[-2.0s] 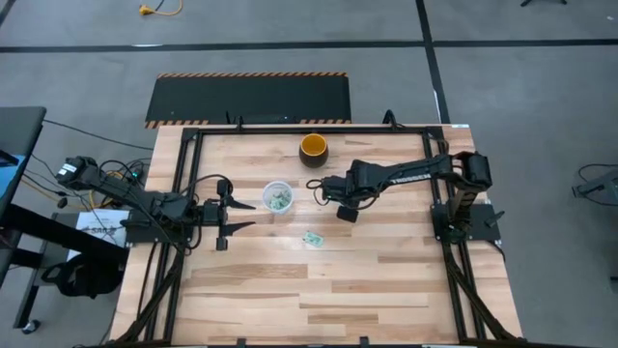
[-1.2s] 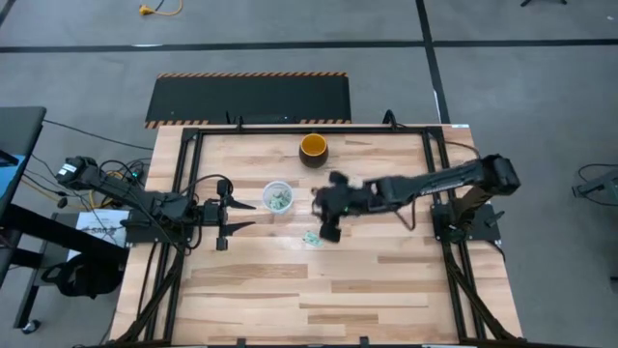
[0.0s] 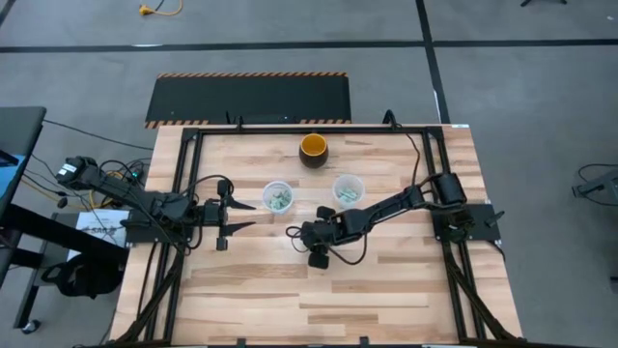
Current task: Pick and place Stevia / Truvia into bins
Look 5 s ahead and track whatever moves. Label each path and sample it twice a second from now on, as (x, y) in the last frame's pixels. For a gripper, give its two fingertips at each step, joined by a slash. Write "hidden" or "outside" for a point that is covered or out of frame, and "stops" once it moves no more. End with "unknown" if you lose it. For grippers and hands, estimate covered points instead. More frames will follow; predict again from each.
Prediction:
robot's left gripper: (256, 209)/(255, 222) (256, 209)/(255, 222) (256, 209)/(255, 222) (255, 201)/(256, 213) (255, 201)/(256, 212) (255, 201)/(256, 212) (254, 197)/(256, 209) (244, 196)/(245, 207) (246, 203)/(247, 214) (247, 205)/(248, 215) (248, 212)/(248, 223)
robot's right gripper: (312, 244)/(314, 236) (312, 231)/(312, 231) (345, 186)/(345, 185) (349, 180)/(349, 180) (351, 183)/(352, 182) (350, 191)/(350, 187) (348, 193)/(350, 185) (357, 180)/(357, 171) (388, 196)/(387, 187) (389, 219)/(386, 210) (386, 214)/(384, 206)

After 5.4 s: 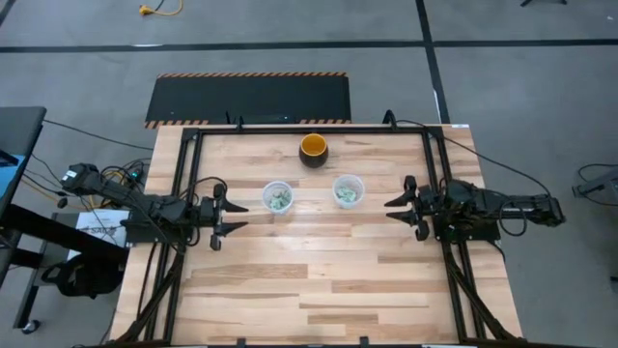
robot's left gripper: (249, 212)/(248, 223) (249, 214)/(249, 225) (248, 218)/(248, 228) (249, 216)/(249, 226) (238, 217)/(235, 228) (237, 226)/(233, 237) stops

